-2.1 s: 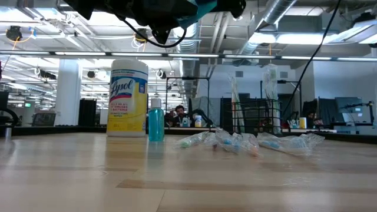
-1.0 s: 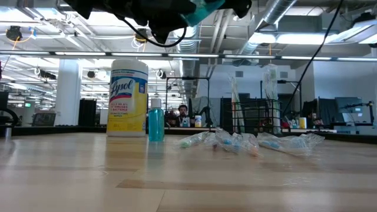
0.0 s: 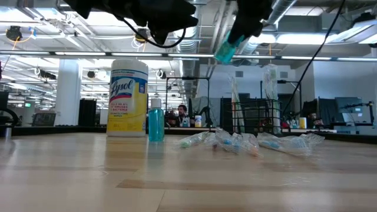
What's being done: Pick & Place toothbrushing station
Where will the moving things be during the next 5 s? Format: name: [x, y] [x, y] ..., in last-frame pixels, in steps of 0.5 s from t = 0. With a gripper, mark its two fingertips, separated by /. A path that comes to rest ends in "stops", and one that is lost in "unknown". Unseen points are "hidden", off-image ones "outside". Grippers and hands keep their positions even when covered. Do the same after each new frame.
small teal mouthwash bottle: [232, 42] [240, 59] [248, 71] [252, 75] [253, 77] [251, 73] [248, 74] [243, 79] [245, 83] [245, 83] [246, 86]
robot's left gripper: [197, 23]/[195, 13] [197, 23]/[195, 13] [197, 23]/[195, 13] [197, 23]/[195, 14] [198, 22]/[196, 13] [198, 22]/[196, 12] [198, 22]/[196, 13] [198, 24]/[196, 15] [195, 30]/[193, 22] stops
robot's right gripper: [231, 42]/[231, 45] [240, 60]/[241, 63] [245, 70]/[247, 73] [250, 75]/[251, 78] [251, 78]/[253, 80] [250, 76]/[252, 78] [250, 75]/[251, 77] [243, 81]/[244, 83] [244, 84]/[245, 85] [244, 84]/[245, 85] [248, 90]/[249, 91]

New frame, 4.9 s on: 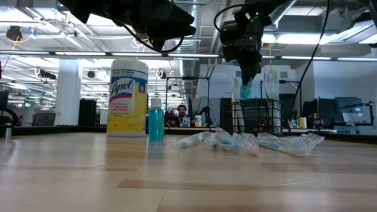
small teal mouthwash bottle: [246, 85] [246, 91] [247, 100] [248, 105] [247, 105] [246, 105] [247, 108] [248, 112] [247, 114] [246, 117] [246, 118]
robot's right gripper: [245, 86]/[246, 87] [245, 90]/[245, 92] [246, 100]/[247, 102] [245, 103]/[246, 105] [244, 103]/[244, 105] [244, 104]/[245, 105] [246, 110]/[247, 111] stops

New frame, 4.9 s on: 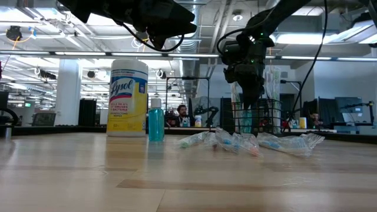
wrapped blue toothbrush: [287, 143] [287, 143] [287, 143] [287, 143] [287, 143] [287, 143] [287, 143] [287, 143] [287, 143] [292, 144] [297, 145]
robot's right gripper: [245, 108]/[247, 111] [243, 104]/[245, 106] [245, 92]/[247, 95] [247, 76]/[248, 80] [252, 45]/[251, 52] [286, 57]/[282, 64] [295, 89]/[290, 93] [274, 97]/[279, 101] [281, 133]/[287, 134] [278, 132]/[286, 134] [283, 151]/[291, 150]

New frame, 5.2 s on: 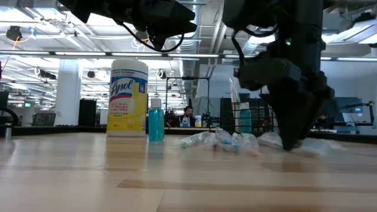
wrapped blue toothbrush: [299, 145] [305, 142] [280, 105] [261, 75] [245, 49] [231, 27] [226, 23] [220, 18] [212, 15] [203, 14] [198, 20]
wrapped orange toothbrush: [247, 145] [256, 148] stops
wrapped blue toothbrush: [226, 141] [214, 142] stops
wrapped green toothbrush: [193, 140] [170, 140] [165, 140] stops
robot's left gripper: [196, 27]/[194, 18] [196, 27]/[194, 18] [196, 27]/[194, 18] [196, 25]/[193, 19] [189, 25]/[187, 30] [187, 26]/[184, 35] [184, 29]/[182, 40] [184, 31]/[183, 38] [182, 37]/[182, 38] [178, 43]/[178, 43] [174, 49]/[174, 50]
robot's right gripper: [289, 151]/[295, 150] [306, 149]/[307, 149] [286, 105]/[286, 105] [264, 68]/[264, 68] [250, 44]/[250, 44] [239, 24]/[239, 24] [230, 14]/[230, 14] [228, 14]/[228, 14] [228, 14]/[228, 14] [218, 7]/[218, 7] outside

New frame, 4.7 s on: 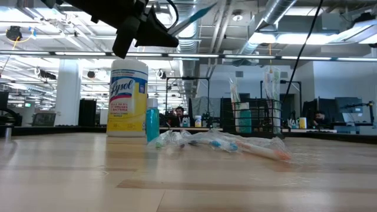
wrapped blue toothbrush: [199, 14] [197, 24] [196, 16] [193, 8] [192, 3] [192, 2] [191, 2] stops
robot's left gripper: [177, 45]/[177, 46] [174, 49]/[174, 50] [175, 44]/[175, 45] [180, 34]/[180, 34] [186, 28]/[186, 28] [187, 25]/[187, 25] [188, 23]/[188, 23] [188, 23]/[189, 23] stops
robot's right gripper: outside outside [258, 0]/[258, 0] outside [289, 11]/[289, 11] [290, 16]/[290, 16] outside outside outside outside outside

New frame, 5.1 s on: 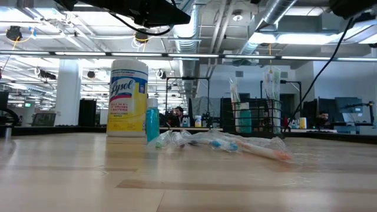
wrapped blue toothbrush: [188, 2] [188, 3] [187, 3] [187, 3] [202, 2] [222, 11] [241, 26] [251, 34] [261, 42] [270, 50] [272, 61]
robot's right gripper: outside outside outside outside outside outside [236, 8]/[236, 9] [251, 22]/[251, 22] [256, 32]/[256, 32] [264, 37]/[264, 37] [268, 47]/[269, 47]

